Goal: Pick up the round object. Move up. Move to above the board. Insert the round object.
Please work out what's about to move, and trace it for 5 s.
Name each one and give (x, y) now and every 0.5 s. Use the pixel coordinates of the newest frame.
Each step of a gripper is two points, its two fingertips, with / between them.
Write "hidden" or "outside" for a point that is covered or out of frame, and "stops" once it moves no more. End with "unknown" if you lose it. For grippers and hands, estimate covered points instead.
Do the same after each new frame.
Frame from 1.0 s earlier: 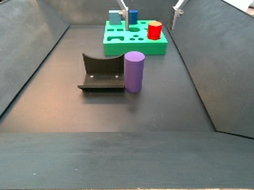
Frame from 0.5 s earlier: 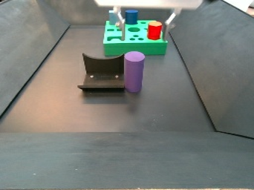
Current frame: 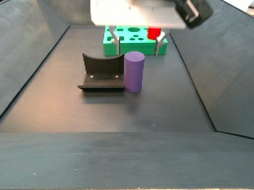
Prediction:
purple cylinder: (134, 72) (134, 72) (134, 72) (134, 70) (134, 65) (134, 50) (134, 31) (135, 9) hidden hidden hidden
gripper: (121, 53)/(153, 55) (118, 70)/(148, 71) (126, 71)/(140, 71) (126, 71)/(140, 71) (126, 64)/(140, 64) (125, 51)/(141, 51) (124, 32)/(142, 34) (123, 1)/(144, 3) outside outside outside

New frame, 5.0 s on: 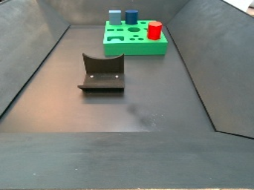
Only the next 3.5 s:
purple cylinder: hidden hidden hidden (142, 0) (139, 4) (135, 8) (135, 14) (133, 17)
gripper: outside outside outside outside outside (130, 5)/(140, 6) (129, 12)/(139, 13) (128, 18)/(137, 18)

